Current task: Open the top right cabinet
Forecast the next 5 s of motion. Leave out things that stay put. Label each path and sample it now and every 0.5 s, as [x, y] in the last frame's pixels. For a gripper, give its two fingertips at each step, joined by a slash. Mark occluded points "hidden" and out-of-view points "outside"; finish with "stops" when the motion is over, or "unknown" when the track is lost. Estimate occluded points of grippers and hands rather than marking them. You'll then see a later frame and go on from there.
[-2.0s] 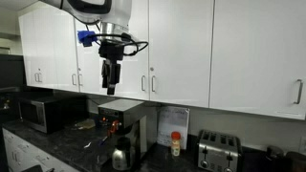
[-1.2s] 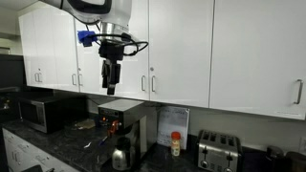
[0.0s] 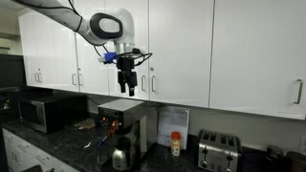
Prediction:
gripper: [132, 96]/[124, 93] [138, 92]/[130, 92] [142, 89]/[135, 90] [149, 84]/[142, 86] [150, 83]/[144, 84] [150, 83]/[143, 84] [151, 82]/[144, 83] [153, 79]/[146, 82] [154, 78]/[148, 81] [156, 80]/[149, 83] [158, 81]/[153, 84]

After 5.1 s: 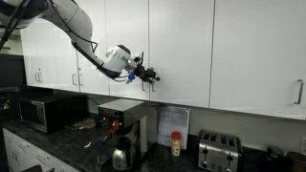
gripper: [158, 80]/[153, 84] [159, 79]/[153, 84] [159, 77]/[154, 82] [158, 74]/[153, 80] [157, 73]/[153, 80] [156, 74]/[152, 80] [155, 73]/[150, 80] [154, 73]/[149, 80] [153, 73]/[148, 80] stops

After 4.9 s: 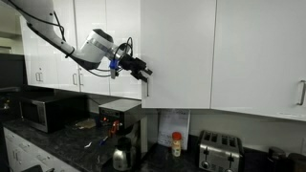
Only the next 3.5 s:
gripper: [151, 74]/[147, 81] [150, 74]/[146, 82] [150, 75]/[146, 82] [150, 73]/[148, 83] [151, 72]/[149, 83] [151, 72]/[149, 83] [145, 65]/[146, 80] [132, 53]/[133, 73]

